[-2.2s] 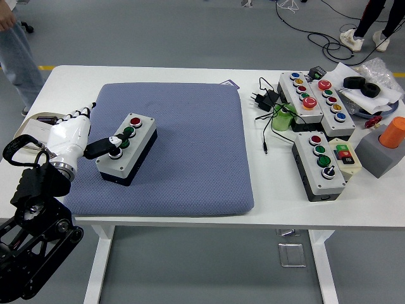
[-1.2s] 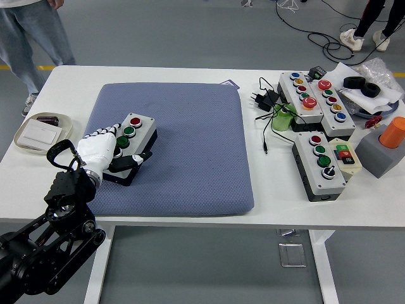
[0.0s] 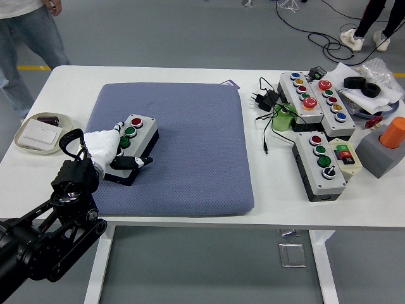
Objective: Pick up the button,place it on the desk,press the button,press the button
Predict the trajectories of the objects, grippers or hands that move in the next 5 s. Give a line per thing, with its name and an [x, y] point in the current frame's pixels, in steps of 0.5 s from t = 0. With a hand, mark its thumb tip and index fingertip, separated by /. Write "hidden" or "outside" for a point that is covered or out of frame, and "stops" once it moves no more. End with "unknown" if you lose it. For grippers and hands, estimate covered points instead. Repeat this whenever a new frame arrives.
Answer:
grey and black button box: [128, 149] [128, 150] [129, 150] [140, 147] [156, 144] [159, 153] [159, 158] stops
white and black robot hand: [153, 160]/[123, 123] [145, 158]/[119, 127] [139, 157]/[119, 128] [148, 155]/[134, 123] [162, 156]/[156, 119] [163, 167]/[164, 130] [165, 171]/[166, 134] [161, 174]/[165, 138] [151, 172]/[170, 137] [156, 170]/[176, 131] [170, 151]/[183, 113]

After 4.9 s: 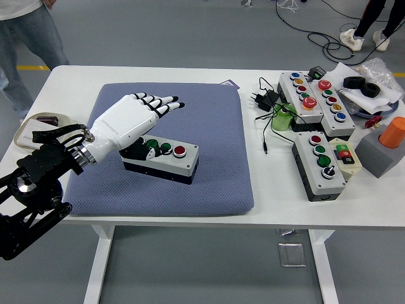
white and black robot hand: [168, 150]/[184, 105] [177, 156]/[180, 147] [178, 193]/[181, 189] [172, 194]/[181, 189] [166, 182]/[179, 170] [170, 176]/[181, 167] [166, 171]/[177, 162] [172, 162]/[188, 151] [162, 146]/[177, 136] [159, 142]/[165, 139] [160, 143]/[163, 140]

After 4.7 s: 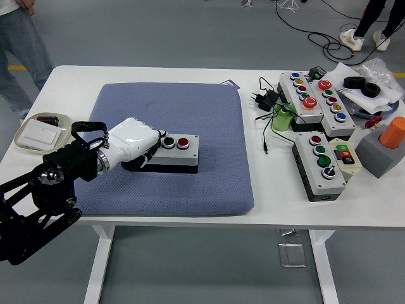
white and black robot hand: [159, 143]/[162, 141] [160, 143]/[164, 140] [170, 143]/[179, 136] [170, 145]/[182, 137] [169, 149]/[177, 141] [171, 151]/[178, 143] [169, 153]/[181, 143] [160, 122]/[173, 107] [144, 91]/[150, 71] [94, 89]/[97, 76] [35, 92]/[51, 92]

